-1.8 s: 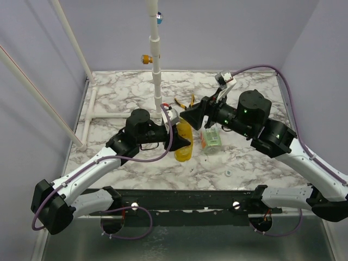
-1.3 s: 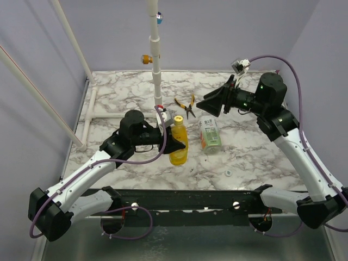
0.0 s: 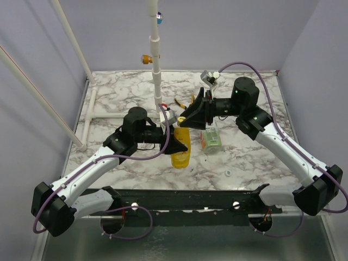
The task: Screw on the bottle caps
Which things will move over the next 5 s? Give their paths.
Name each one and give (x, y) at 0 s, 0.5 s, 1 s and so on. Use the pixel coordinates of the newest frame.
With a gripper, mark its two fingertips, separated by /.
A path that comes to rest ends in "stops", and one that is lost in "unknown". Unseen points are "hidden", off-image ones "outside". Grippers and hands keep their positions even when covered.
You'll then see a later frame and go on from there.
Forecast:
yellow juice bottle: (181, 144) (181, 141) (180, 138) (179, 134) (178, 128) (179, 127) (181, 127) (182, 128) (182, 131) (181, 137) (182, 141)
robot's left gripper: (187, 142)/(188, 148) (187, 142)/(188, 148) (186, 139)/(188, 145) (183, 127)/(187, 132) (181, 122)/(186, 126) (181, 120)/(186, 125) (184, 121)/(189, 126) (186, 124)/(190, 129) (185, 128)/(189, 133) (186, 136)/(188, 142) (187, 140)/(189, 146)
robot's right gripper: (181, 123)/(181, 116) (180, 122)/(180, 117) (178, 119)/(179, 115) (175, 108)/(179, 105) (175, 103)/(180, 101) (174, 102)/(186, 98) (175, 105)/(188, 99) (173, 116)/(185, 105) (178, 118)/(188, 106) (189, 121)/(190, 108) (186, 122)/(184, 112)

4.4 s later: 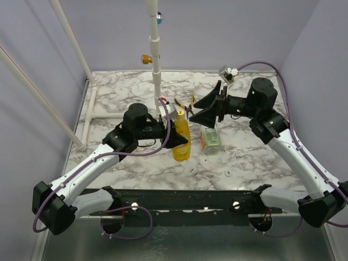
yellow juice bottle: (181, 136) (182, 140) (183, 142) (183, 141) (182, 141) (181, 137) (179, 131) (177, 125) (179, 124) stops
robot's left gripper: (186, 134)/(188, 140) (187, 139)/(189, 145) (188, 140)/(189, 145) (188, 140)/(189, 145) (188, 140)/(189, 145) (184, 132)/(187, 137) (181, 123)/(186, 128) (180, 118)/(186, 121) (181, 116)/(186, 120) (182, 114)/(187, 118) (184, 117)/(189, 121)
robot's right gripper: (190, 118)/(193, 106) (186, 122)/(184, 111) (185, 121)/(183, 112) (184, 119)/(183, 113) (183, 117)/(183, 114) (181, 112)/(182, 109) (180, 104)/(183, 102) (180, 98)/(184, 97) (180, 97)/(185, 96) (179, 97)/(189, 95) (180, 105)/(191, 100)

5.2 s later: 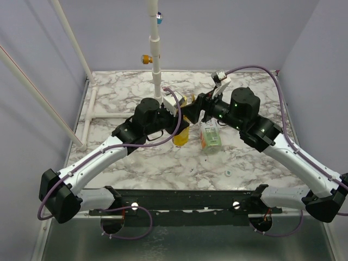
yellow juice bottle: (181, 124) (179, 127) (182, 136) (184, 137) (184, 137) (184, 133) (182, 125) (178, 121) (178, 122) (179, 126) (181, 132)
robot's left gripper: (184, 118)/(189, 123) (183, 124)/(187, 129) (187, 133)/(189, 139) (189, 135)/(191, 141) (190, 135)/(192, 141) (189, 130)/(191, 135) (183, 117)/(188, 121) (179, 113)/(184, 117) (177, 112)/(183, 115) (176, 115)/(182, 118) (185, 130)/(189, 135)
robot's right gripper: (180, 109)/(192, 102) (193, 110)/(200, 100) (187, 115)/(187, 107) (187, 113)/(186, 107) (185, 113)/(185, 110) (185, 109)/(186, 107) (180, 98)/(183, 96) (177, 95)/(181, 94) (176, 97)/(183, 95) (178, 102)/(191, 98) (192, 109)/(197, 101)

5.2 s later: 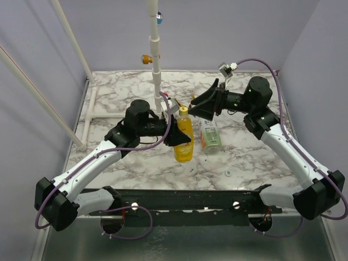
yellow juice bottle: (184, 136) (186, 139) (187, 138) (186, 136) (182, 132) (180, 130) (185, 139) (187, 139) (187, 138) (184, 135) (181, 134)
robot's left gripper: (188, 133)/(191, 139) (192, 136)/(193, 141) (192, 136)/(194, 141) (190, 130)/(193, 134) (185, 123)/(190, 127) (184, 125)/(188, 129) (190, 137)/(192, 142) (192, 136)/(194, 141) (192, 135)/(193, 139) (189, 133)/(190, 137) (186, 132)/(188, 136)
robot's right gripper: (189, 110)/(191, 102) (184, 113)/(185, 108) (183, 111)/(184, 109) (182, 106)/(185, 104) (181, 100)/(186, 100) (182, 101)/(197, 98) (185, 111)/(190, 104) (184, 115)/(183, 108) (185, 115)/(185, 108) (186, 114)/(188, 108) (186, 110)/(188, 105)

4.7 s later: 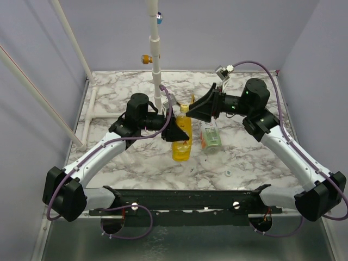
robot's left gripper: (187, 132)/(189, 136) (186, 133)/(188, 137) (186, 133)/(188, 137) (187, 134)/(188, 137) (186, 129)/(189, 132) (182, 123)/(188, 125) (179, 118)/(186, 121) (188, 133)/(191, 137) (192, 135)/(193, 140) (188, 128)/(192, 131) (183, 125)/(189, 128)
robot's right gripper: (187, 114)/(189, 108) (185, 107)/(190, 102) (179, 110)/(183, 107) (179, 107)/(181, 105) (180, 104)/(183, 103) (180, 100)/(185, 100) (181, 99)/(198, 98) (186, 110)/(192, 105) (186, 110)/(185, 108) (186, 104)/(189, 103) (183, 104)/(188, 104)

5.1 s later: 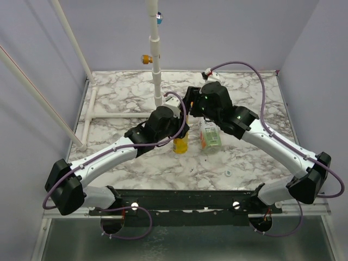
yellow juice bottle: (181, 133) (158, 142) (146, 147) stops
clear bottle with green and white label: (209, 134) (209, 134) (209, 134) (209, 134) (209, 134) (209, 134) (209, 134) (209, 134) (204, 130) (193, 124) (183, 124)
robot's left gripper: (181, 124)/(188, 127) (157, 131)/(164, 130) (140, 142)/(145, 139) (139, 144)/(146, 140) (134, 145)/(150, 137) (132, 133)/(149, 126) (134, 130)/(151, 125) (145, 132)/(161, 129) (154, 134)/(168, 129) (166, 126)/(176, 123) (181, 123)/(186, 127)
robot's right gripper: (179, 104)/(193, 104) (202, 108)/(220, 112) (203, 120)/(221, 123) (203, 121)/(221, 124) (204, 121)/(222, 124) (206, 124)/(225, 127) (204, 129)/(222, 131) (203, 133)/(221, 133) (202, 134)/(213, 133) (187, 128)/(194, 126) (184, 130)/(185, 127)

